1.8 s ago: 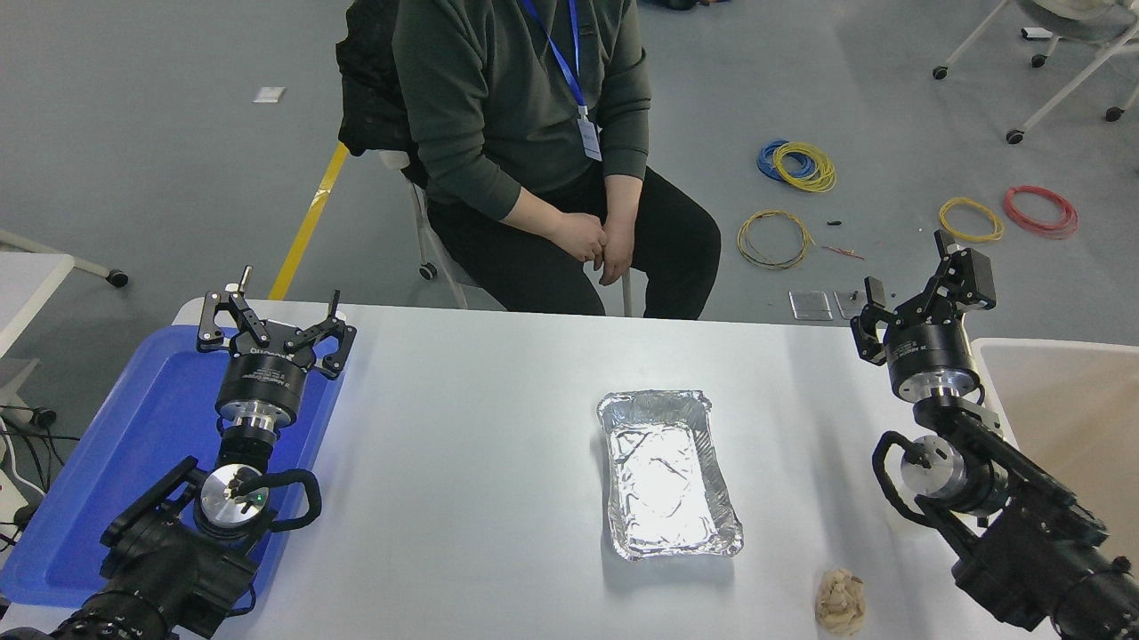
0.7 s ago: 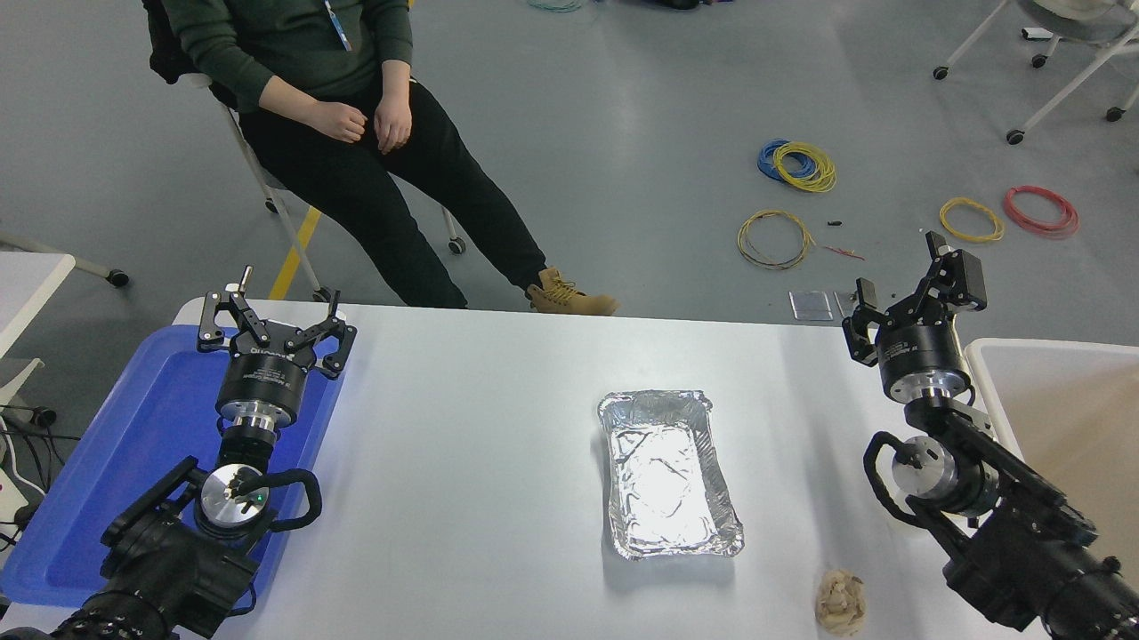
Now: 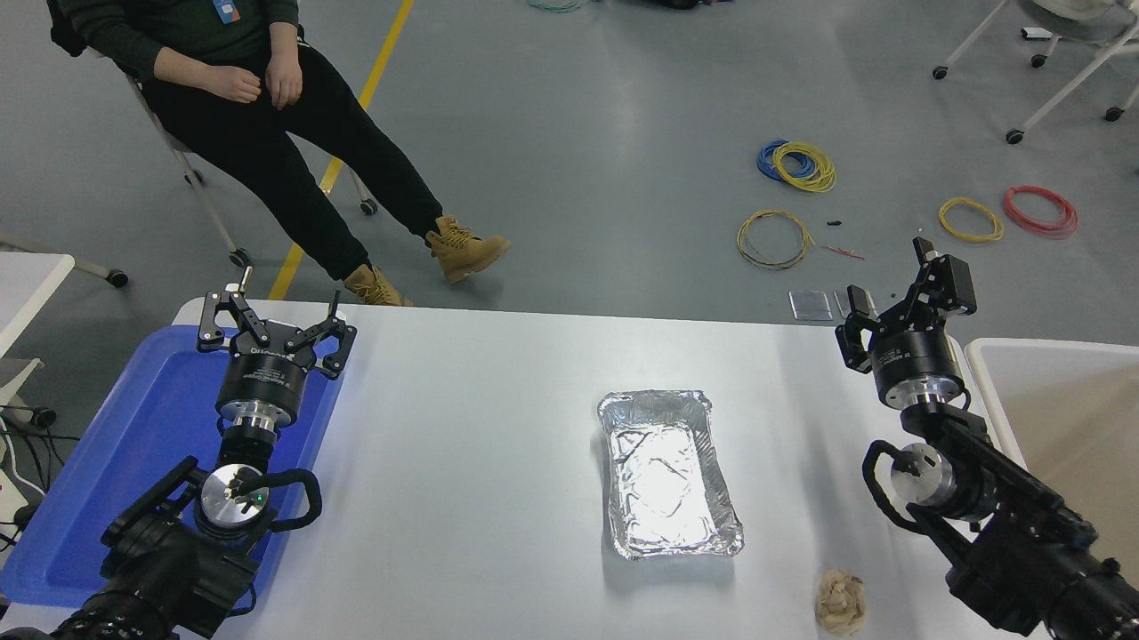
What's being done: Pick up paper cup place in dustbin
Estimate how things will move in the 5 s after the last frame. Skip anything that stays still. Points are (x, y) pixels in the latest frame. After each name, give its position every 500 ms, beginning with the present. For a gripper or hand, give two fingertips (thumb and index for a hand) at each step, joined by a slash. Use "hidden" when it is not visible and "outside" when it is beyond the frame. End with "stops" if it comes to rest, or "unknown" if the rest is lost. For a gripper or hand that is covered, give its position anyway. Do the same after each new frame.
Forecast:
seated person's left hand (as seen in image): (260, 80)/(254, 96) (216, 68)/(211, 84) (198, 56)/(192, 72) (200, 69)/(194, 83) (207, 78)/(201, 94) (199, 81)/(192, 99) (222, 114)/(213, 129) (239, 127)/(232, 141) (246, 125)/(239, 141) stops
seated person's right hand (as seen in image): (269, 87)/(278, 108) (225, 73)/(234, 94) (208, 64)/(220, 85) (206, 75)/(219, 96) (208, 82)/(219, 104) (247, 59)/(257, 80) (272, 60)/(285, 82) (277, 65)/(291, 88) stops
robot's right gripper: (909, 239)/(848, 283) (907, 237)/(847, 282) (924, 218)/(879, 271) (909, 207)/(922, 262) (958, 294)/(1018, 327) (1077, 331)/outside (1034, 383)/(1134, 401) (988, 431)/(1078, 441) (969, 475)/(1052, 486) (967, 494)/(1047, 506) (960, 511)/(1012, 518)

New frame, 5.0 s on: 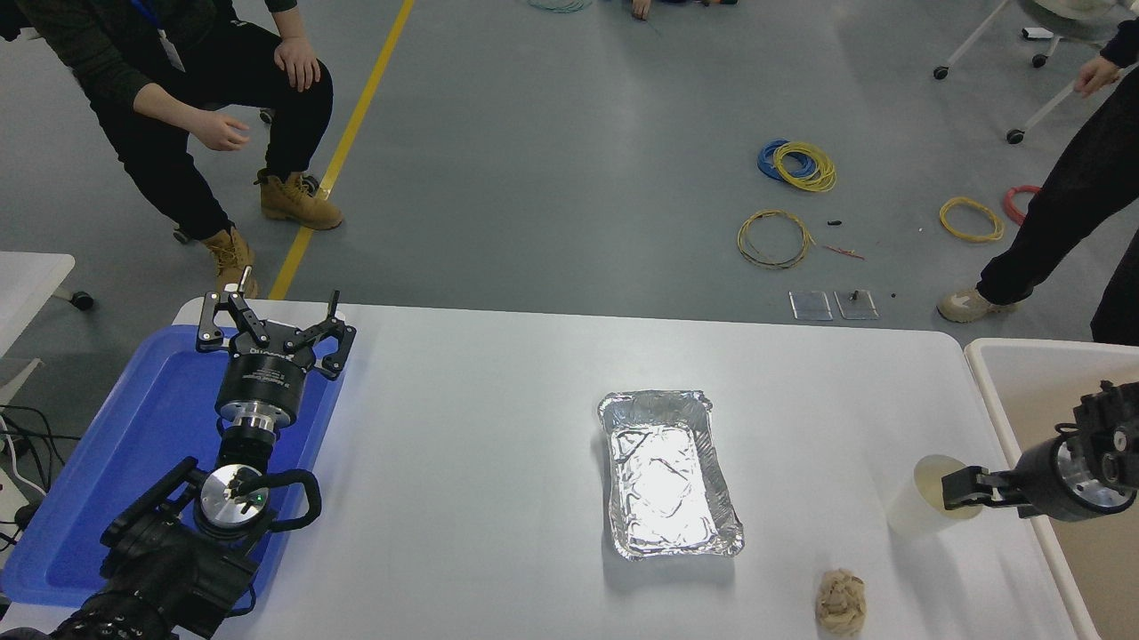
white paper cup: (936, 496) (950, 507) (949, 486) (957, 401) (1018, 272) (1033, 248) (1059, 239) hidden hidden hidden (1137, 441)
standing person's hand: (1079, 82)/(1080, 96) (1033, 73)/(1033, 85) (1030, 69)/(1029, 82) (1030, 66)/(1029, 77) (1030, 68)/(1027, 78) (1033, 64)/(1029, 74) stops
robot's right gripper: (960, 512)/(1011, 518) (986, 522)/(986, 522) (973, 500)/(973, 500) (981, 422)/(981, 422) (1040, 299)/(1040, 299) (1062, 261)/(1062, 261) (1068, 266)/(1068, 266) outside outside outside outside

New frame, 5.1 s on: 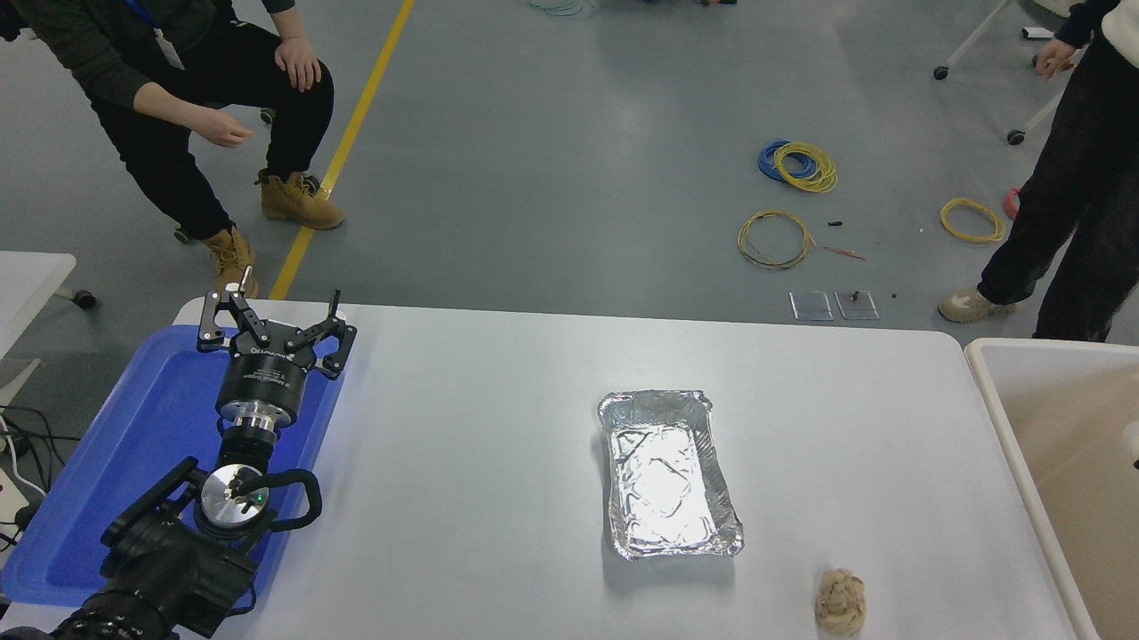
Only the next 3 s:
white paper cup: (1137, 441) (1135, 471) hidden hidden hidden hidden hidden
robot's right gripper: outside outside outside (1118, 288)/outside (1010, 177)/(1079, 214) (906, 232)/(984, 257) (880, 340)/(971, 353)

